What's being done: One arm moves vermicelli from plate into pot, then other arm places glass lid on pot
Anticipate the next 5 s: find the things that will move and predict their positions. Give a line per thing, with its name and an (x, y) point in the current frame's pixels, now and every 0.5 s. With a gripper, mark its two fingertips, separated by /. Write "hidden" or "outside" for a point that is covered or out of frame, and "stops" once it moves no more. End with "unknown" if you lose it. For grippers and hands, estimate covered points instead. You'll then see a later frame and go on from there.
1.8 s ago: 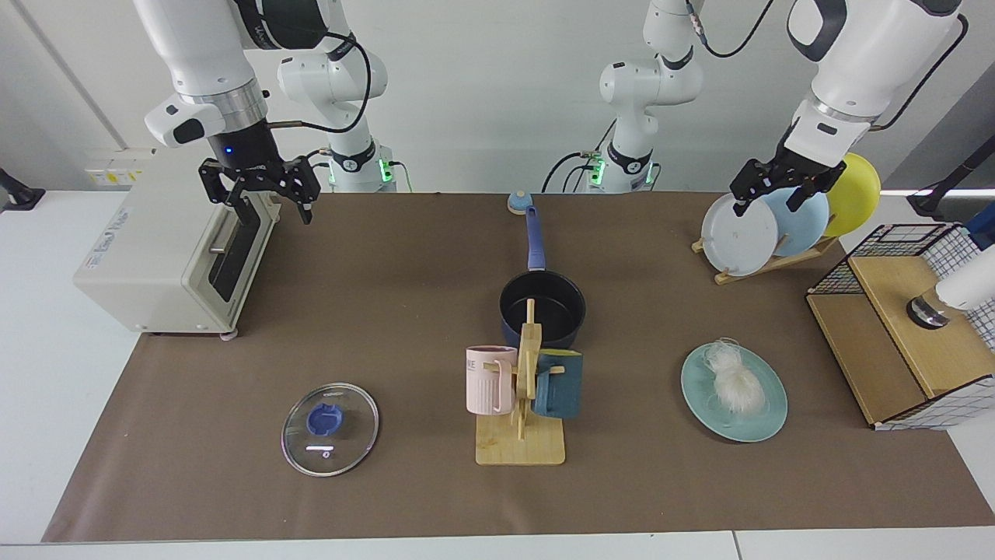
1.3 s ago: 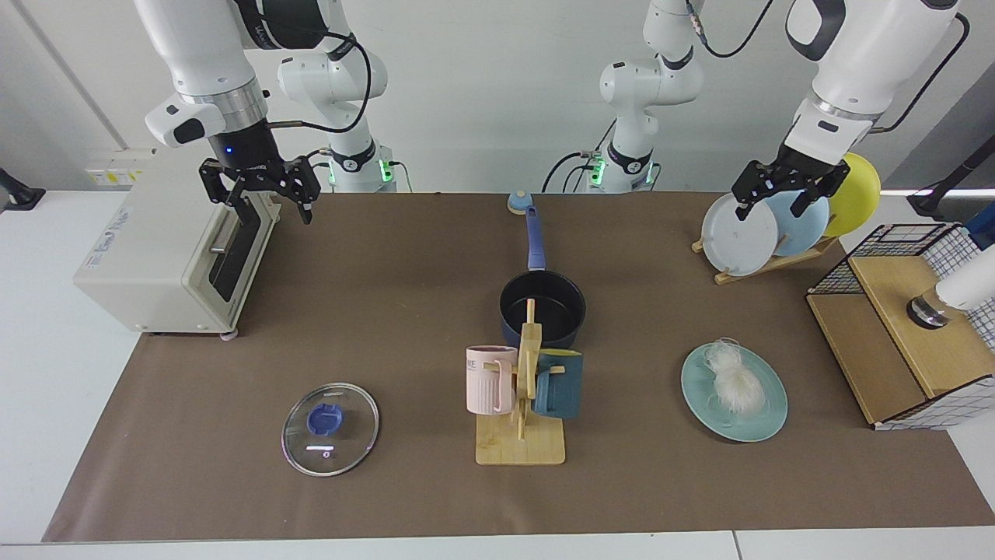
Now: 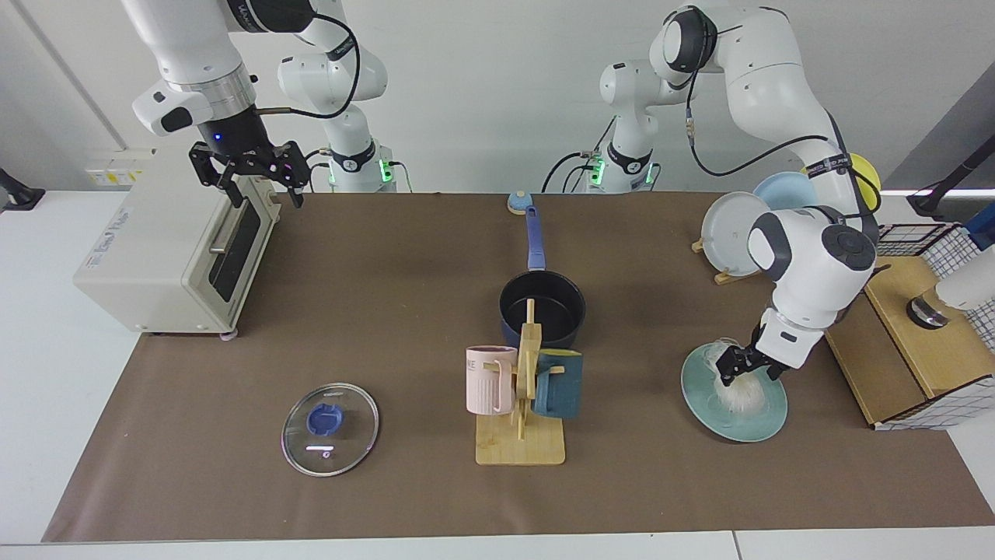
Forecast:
white vermicelli bundle: (734, 380) (735, 381) (735, 366) (678, 318) (593, 302) (555, 309) (549, 314) stops
robot's left gripper: (726, 383)/(769, 377) (716, 395)/(750, 390) (727, 382)/(746, 378) (682, 323)/(702, 318) (562, 306)/(582, 302) (541, 315)/(559, 312) (532, 318)/(550, 315) (543, 315)/(584, 307) (625, 282)/(673, 272) (716, 228)/(768, 223) (722, 223)/(773, 221)
robot's right gripper: (243, 205)/(299, 205) (242, 203)/(299, 202) (232, 204)/(288, 206) (227, 303)/(287, 305) (268, 380)/(324, 379) (275, 413)/(328, 412) (288, 425)/(339, 423) (306, 427)/(356, 424) (297, 428)/(347, 425) (308, 428)/(345, 427) (315, 428)/(349, 426)

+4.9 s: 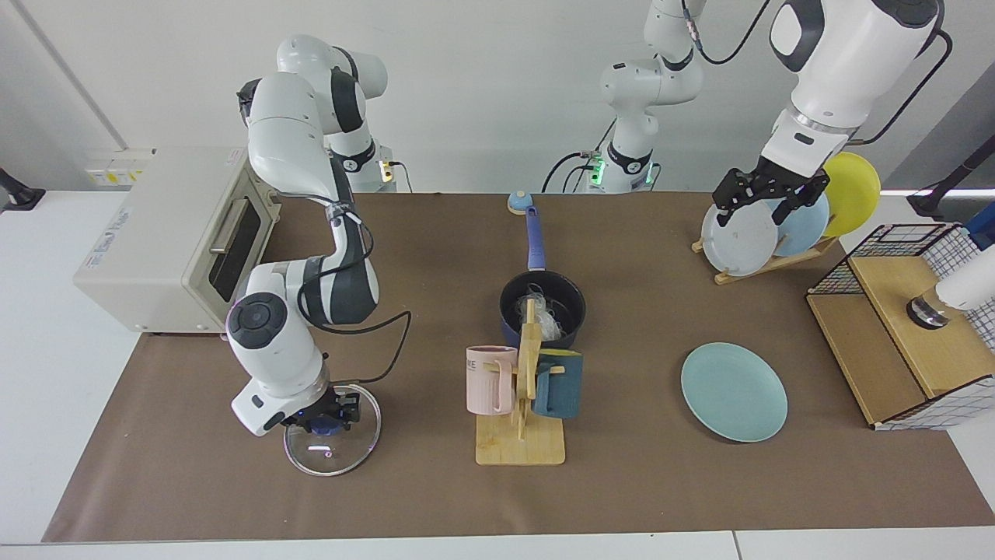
glass lid with blue knob: (333, 429) (348, 389) (412, 330) (486, 294) (519, 295) (540, 303) stops
robot's right gripper: (314, 428)/(348, 426) (313, 392)/(349, 393) (396, 316)/(430, 320) (475, 283)/(508, 285) (507, 285)/(540, 288) (524, 292)/(555, 295) (527, 293)/(558, 295) (535, 294)/(565, 296) (531, 298)/(561, 299) stops

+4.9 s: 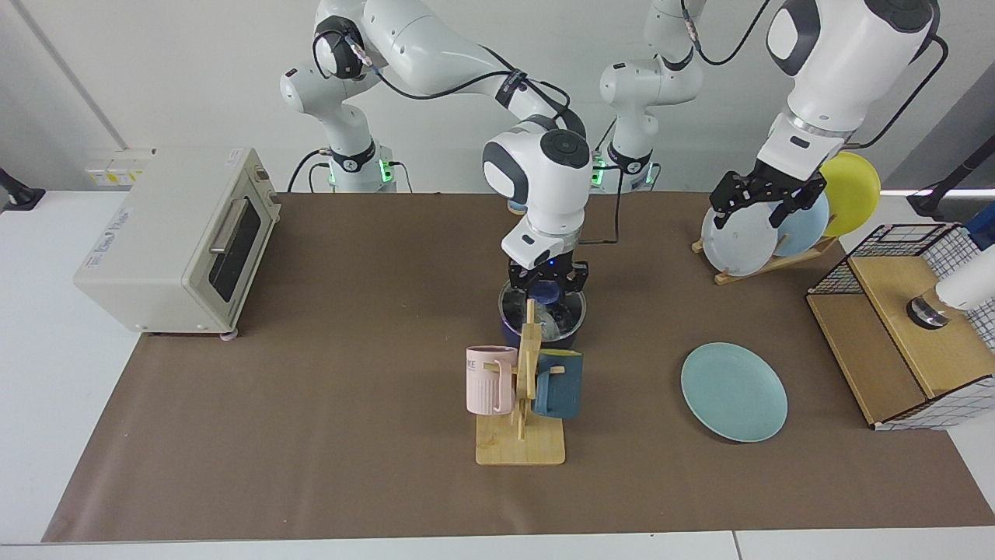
robot's right gripper: (528, 299)/(559, 301) (528, 299)/(559, 301) (528, 299)/(559, 301) (522, 296)/(567, 299) (522, 296)/(567, 299) (502, 291)/(551, 293) (471, 329)/(518, 328) (490, 335)/(536, 333) (491, 341)/(535, 338) stops

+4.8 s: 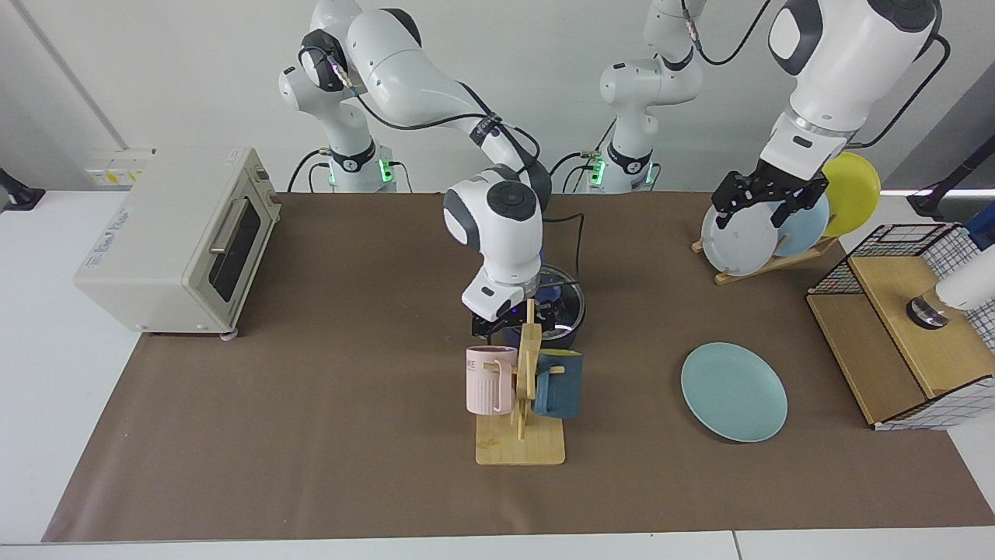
robot's right gripper: (491, 344)/(535, 341) (488, 349)/(532, 347) (488, 348)/(532, 345) (477, 329)/(523, 327) (470, 312)/(514, 315) (468, 299)/(510, 303) (471, 299)/(514, 303) (471, 298)/(514, 302) (480, 285)/(524, 287) (509, 266)/(553, 267) (528, 267)/(553, 267)

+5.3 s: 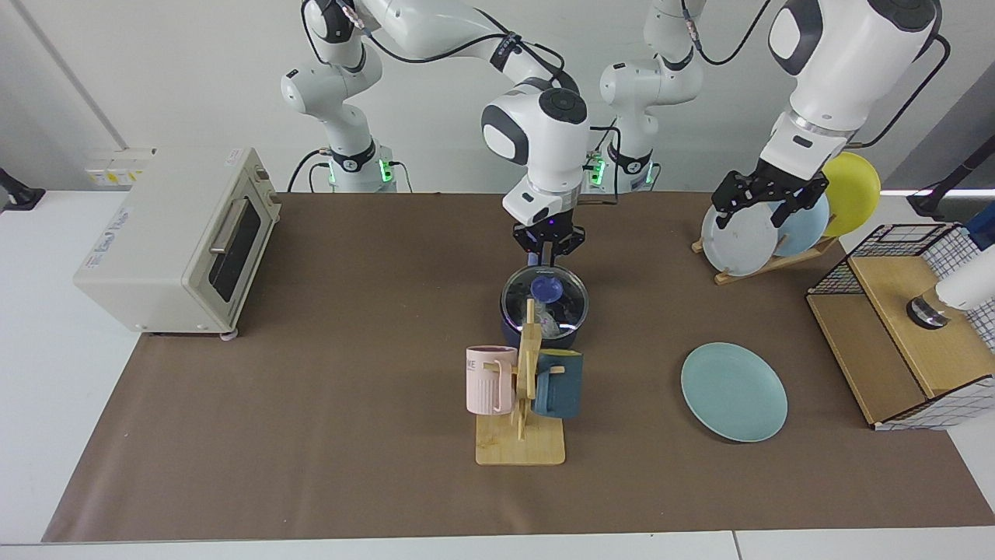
robot's right gripper: (541, 263)/(551, 264) (551, 261)/(552, 261) (555, 270)/(557, 270) (556, 275)/(558, 275) (556, 276)/(557, 276) (556, 277)/(557, 277) (557, 276)/(559, 277) (545, 260)/(549, 260) (497, 245)/(498, 245) (405, 257)/(425, 260) (257, 241)/(312, 252)

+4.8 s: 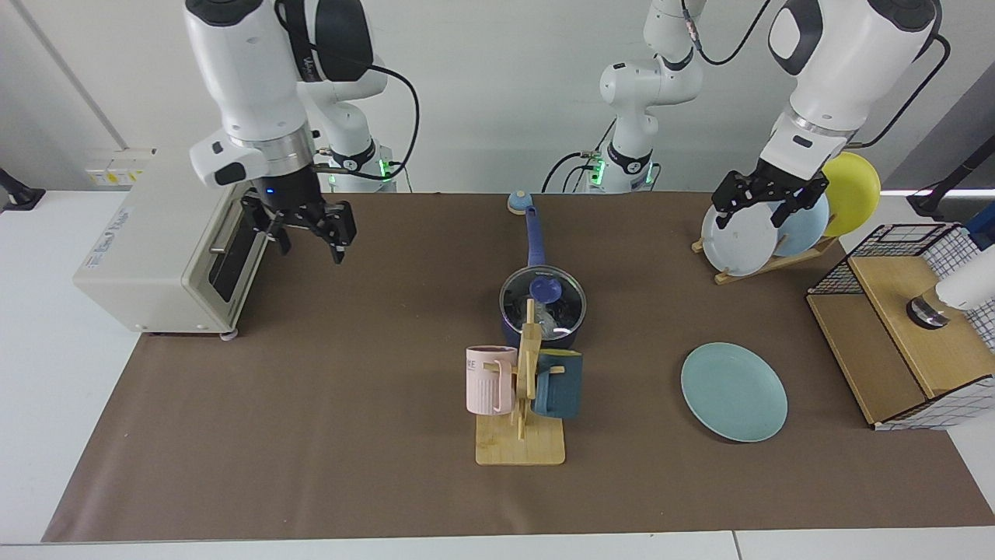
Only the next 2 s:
robot's right gripper: (289, 252)/(338, 260) (257, 228)/(310, 239) (277, 231)/(329, 241) (288, 234)/(339, 242) (290, 233)/(341, 241)

